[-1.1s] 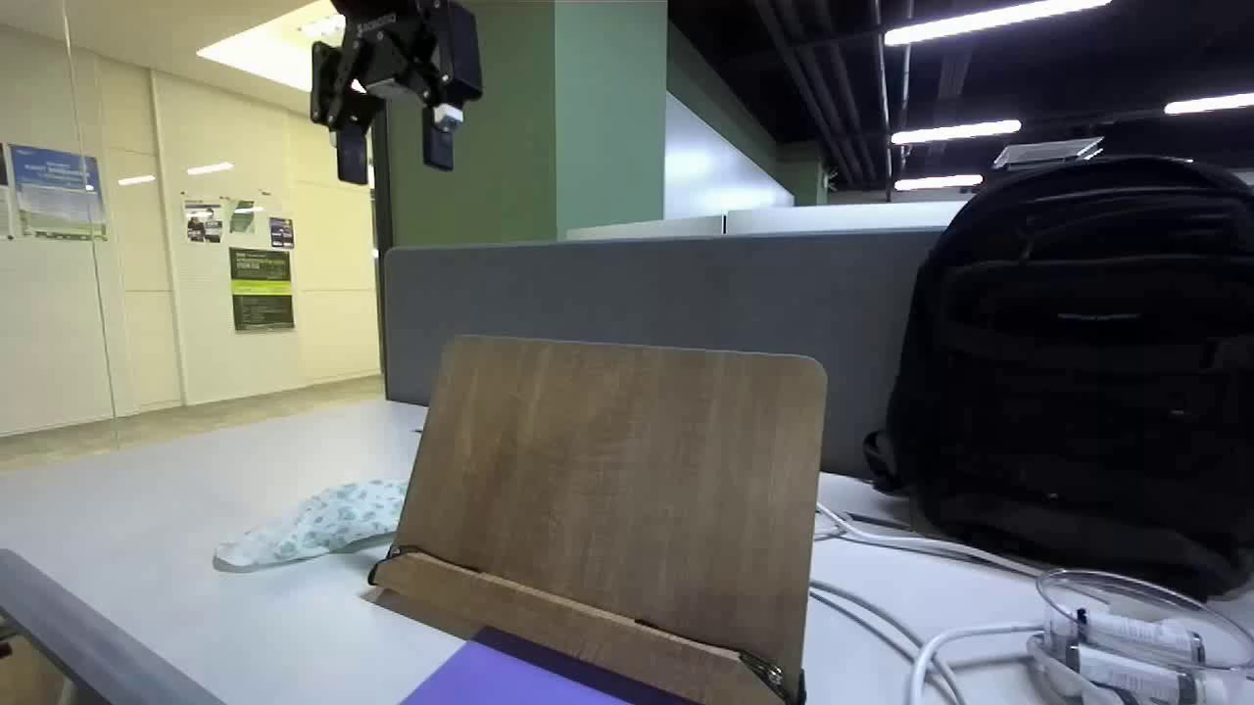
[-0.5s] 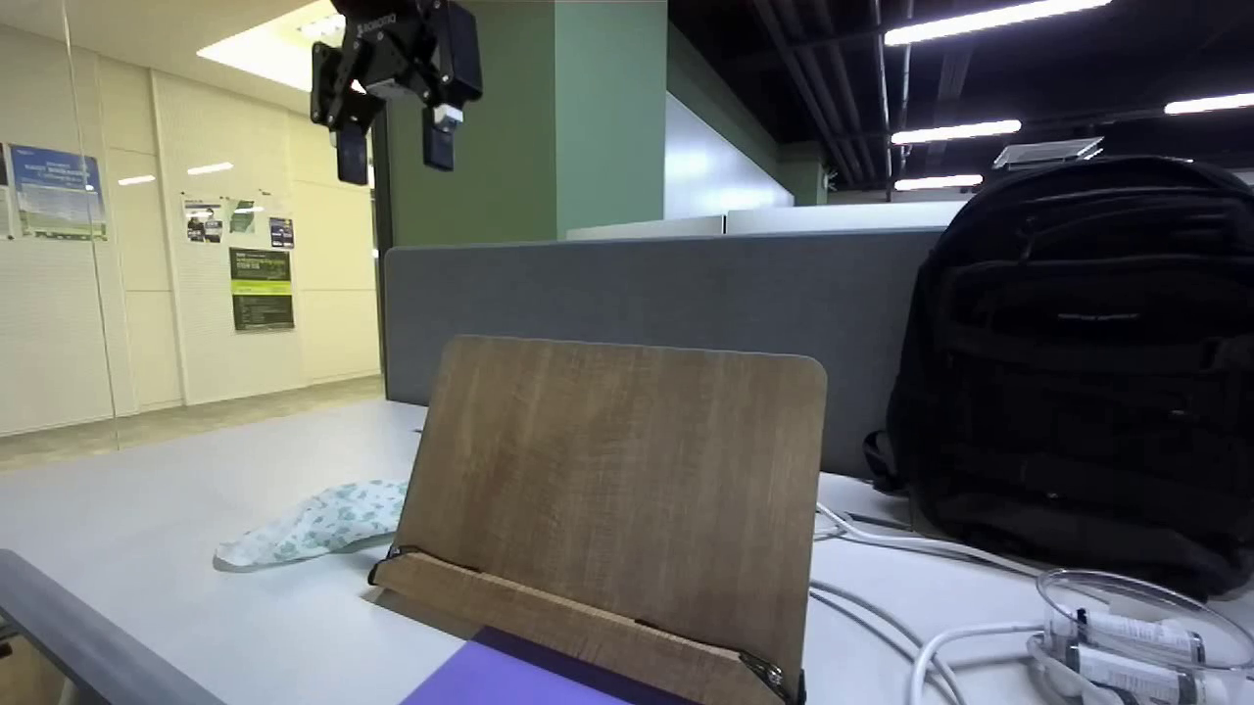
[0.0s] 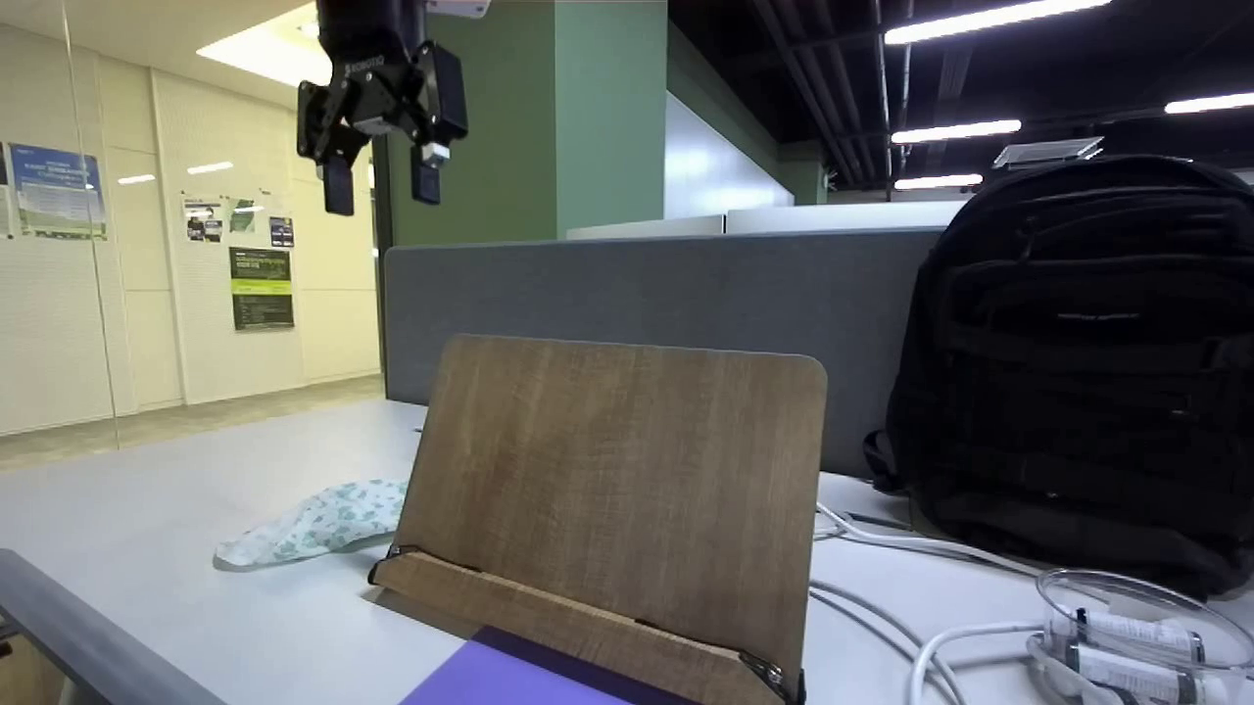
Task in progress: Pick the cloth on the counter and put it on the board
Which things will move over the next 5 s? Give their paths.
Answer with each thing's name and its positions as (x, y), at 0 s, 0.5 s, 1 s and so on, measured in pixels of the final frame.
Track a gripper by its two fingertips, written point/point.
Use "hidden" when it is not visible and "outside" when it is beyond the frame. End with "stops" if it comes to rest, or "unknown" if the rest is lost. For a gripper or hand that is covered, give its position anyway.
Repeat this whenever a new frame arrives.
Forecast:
white cloth with green pattern: (357, 519) (357, 519) (357, 519) (357, 519) (357, 519) (357, 519) (364, 511) (379, 495) (403, 451) (485, 350) (557, 277)
gripper: (424, 204)/(344, 216) (341, 330)/(269, 336) (309, 412)/(259, 417) (312, 481)/(266, 480) (290, 510)/(242, 506) (305, 536)/(258, 529) (308, 545)/(288, 540) (322, 509)/(321, 509) (398, 392)/(398, 392) (496, 248)/(496, 248) (533, 136)/(532, 136)

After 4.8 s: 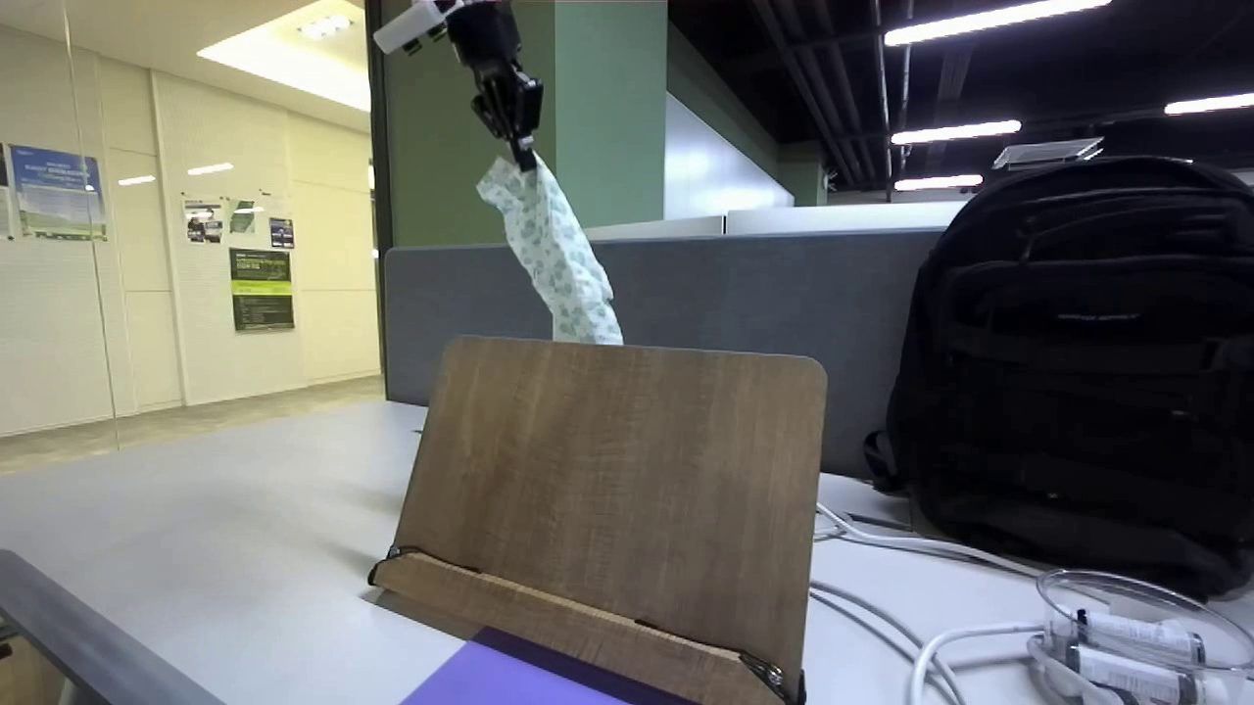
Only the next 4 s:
white cloth with green pattern: (564, 280) (547, 273) (533, 284) (514, 300) (485, 314) (484, 326) (496, 385) (507, 425) (515, 431)
gripper: (529, 168)/(529, 169) (534, 137)/(533, 137) (514, 187)/(514, 187) (440, 217)/(439, 217) (400, 260)/(399, 260) (435, 265)/(434, 266) (460, 285)/(459, 285) (468, 286)/(440, 289) (450, 263)/(398, 271)

